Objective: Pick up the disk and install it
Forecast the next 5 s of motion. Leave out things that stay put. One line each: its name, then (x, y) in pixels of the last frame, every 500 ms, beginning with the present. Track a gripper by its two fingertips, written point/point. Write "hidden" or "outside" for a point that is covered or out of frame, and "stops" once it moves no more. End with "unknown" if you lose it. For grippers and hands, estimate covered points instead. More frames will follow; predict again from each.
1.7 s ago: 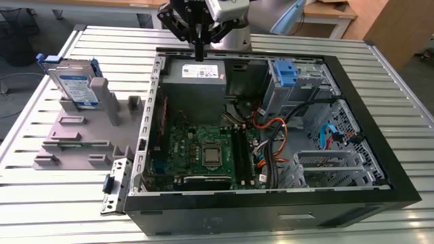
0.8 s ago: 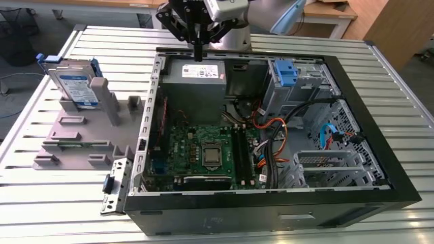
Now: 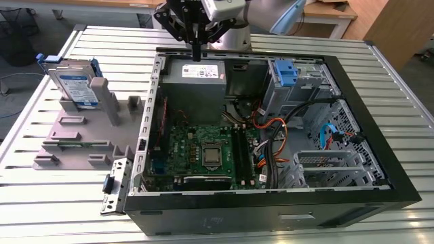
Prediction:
gripper: (192, 65)/(191, 65) (190, 65)/(190, 65) (189, 65)/(189, 65) (189, 65)/(189, 65) (188, 65)/(187, 65) (185, 66)/(185, 66) (184, 66)/(184, 66) (184, 66)/(183, 66) (182, 66)/(182, 66) (180, 66)/(179, 66) (177, 66)/(177, 66)

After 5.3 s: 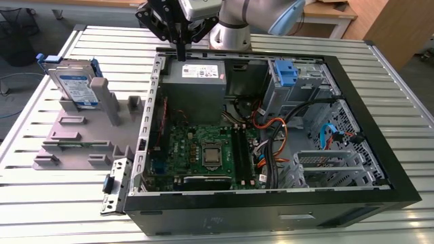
gripper: (177, 66)/(176, 66) (176, 66)/(176, 66) (176, 66)/(176, 66) (174, 66)/(174, 66) (171, 66)/(170, 66) (170, 66)/(170, 66) (170, 66)/(170, 66) (169, 67)/(169, 67) stops

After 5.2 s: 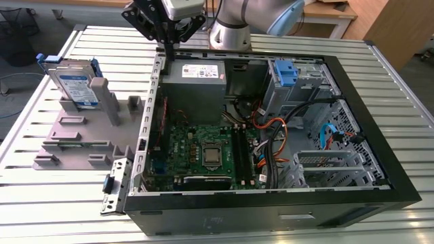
gripper: (166, 67)/(165, 67) (165, 67)/(165, 67) (164, 67)/(164, 67) (163, 67)/(162, 67) (160, 67)/(160, 67) (160, 67)/(159, 67) (159, 67)/(158, 67) (157, 67)/(157, 67) (156, 67)/(155, 67) stops

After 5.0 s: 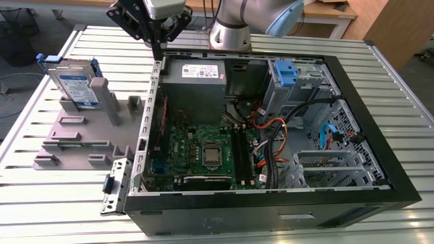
gripper: (154, 67)/(153, 67) (153, 67)/(153, 67) (152, 67)/(152, 67) (147, 68)/(147, 68) (144, 68)/(143, 68) (141, 68)/(141, 68) (138, 68)/(137, 68) (134, 69)/(134, 69) (130, 69)/(129, 69) (125, 69)/(124, 69) (120, 69)/(119, 69)

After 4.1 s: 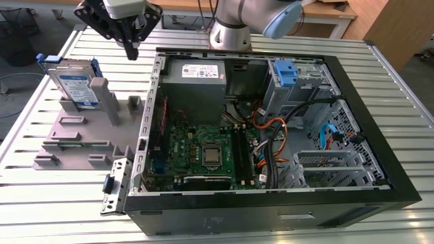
gripper: (129, 69)/(128, 69) (123, 69)/(123, 69) (119, 69)/(119, 69) (119, 69)/(118, 69) (119, 69)/(118, 69) (117, 69)/(117, 69) (112, 69)/(112, 69) (110, 70)/(109, 70) stops

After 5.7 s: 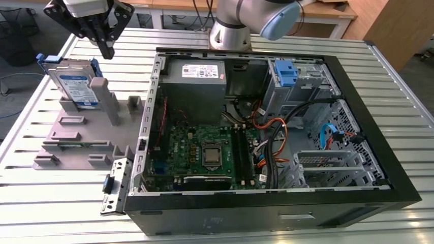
gripper: (104, 70)/(104, 70) (103, 70)/(102, 70) (101, 70)/(101, 70) (100, 70)/(100, 70) (99, 70)/(98, 70) (98, 70)/(97, 70) (96, 70)/(96, 70) (92, 71)/(92, 71) (87, 71)/(86, 71) (82, 71)/(81, 71) (76, 72)/(76, 72)

